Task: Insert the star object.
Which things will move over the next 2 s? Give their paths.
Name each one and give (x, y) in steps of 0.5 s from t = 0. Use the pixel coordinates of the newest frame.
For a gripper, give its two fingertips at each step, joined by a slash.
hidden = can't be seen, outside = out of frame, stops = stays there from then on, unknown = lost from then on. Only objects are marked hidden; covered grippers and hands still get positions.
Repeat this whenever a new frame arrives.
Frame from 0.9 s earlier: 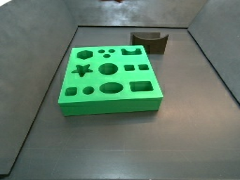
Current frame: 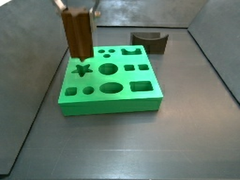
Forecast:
brown star peg: (78, 34) (86, 52) (85, 53) (84, 55) (83, 56)
robot gripper: (68, 31)/(94, 32) (77, 51)/(100, 51) (76, 53)/(99, 53) (75, 55)/(98, 55) (74, 56)/(97, 56)

